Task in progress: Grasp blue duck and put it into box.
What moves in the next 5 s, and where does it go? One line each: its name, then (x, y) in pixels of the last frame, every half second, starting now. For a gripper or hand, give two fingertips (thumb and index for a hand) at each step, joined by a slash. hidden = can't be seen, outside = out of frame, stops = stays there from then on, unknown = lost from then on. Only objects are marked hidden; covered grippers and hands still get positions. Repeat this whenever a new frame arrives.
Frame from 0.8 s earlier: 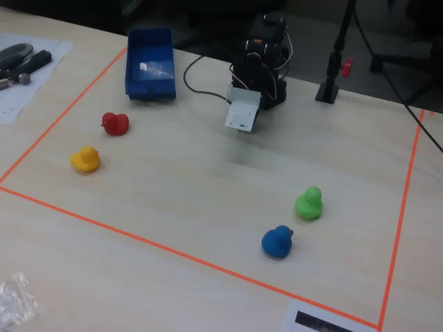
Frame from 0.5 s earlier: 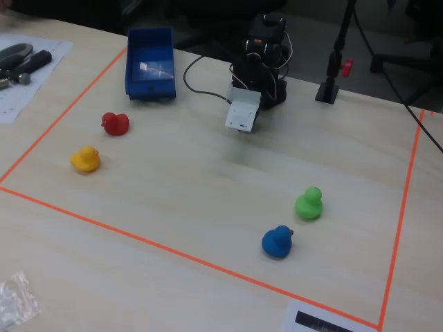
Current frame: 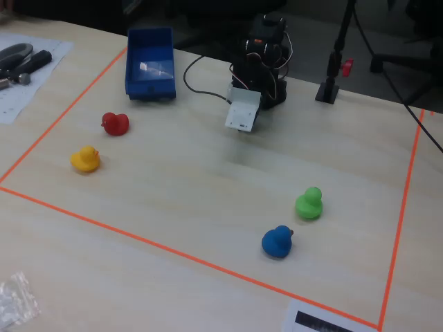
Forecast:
blue rubber duck: (278, 242) (278, 242) (278, 242) (278, 242) (278, 242) (278, 242) (278, 242) (278, 242) (278, 242) (274, 241) (255, 237)
human hand: (3, 10)/(11, 9) (8, 10)/(18, 12) stops
gripper: (242, 132)/(242, 132) (242, 132)/(242, 132) (242, 132)/(242, 132) (242, 132)/(242, 132) (241, 132)/(241, 132) (248, 132)/(250, 132) (258, 187)/(291, 188) (264, 229)/(304, 231) (259, 244)/(298, 246) (259, 253)/(292, 255) (249, 243)/(257, 244)

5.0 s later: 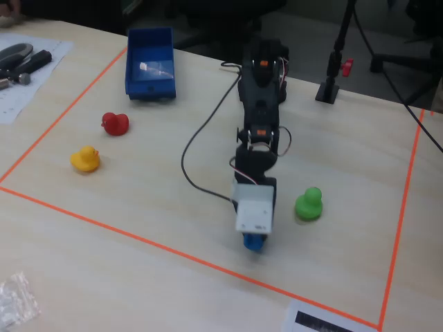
blue rubber duck: (255, 237) (191, 125) (141, 37) (149, 40) (155, 48) (158, 64) stops
human hand: (8, 12)/(17, 15) (8, 11)/(17, 13) (8, 9)/(18, 11) (8, 10)/(18, 11) (7, 10)/(16, 10) (12, 10)/(22, 12) (14, 12)/(23, 15) (14, 13)/(23, 16) (14, 13)/(23, 16) (16, 17)/(28, 17) (17, 20)/(32, 18)
gripper: (249, 243)/(257, 244) (150, 120)/(155, 124) (143, 35)/(142, 39) (146, 42)/(145, 45) (153, 45)/(151, 54) (153, 42)/(151, 56) (126, 58)/(126, 60) (225, 126)/(225, 126) (237, 134)/(237, 134) (240, 132)/(240, 132) (240, 132)/(240, 132)

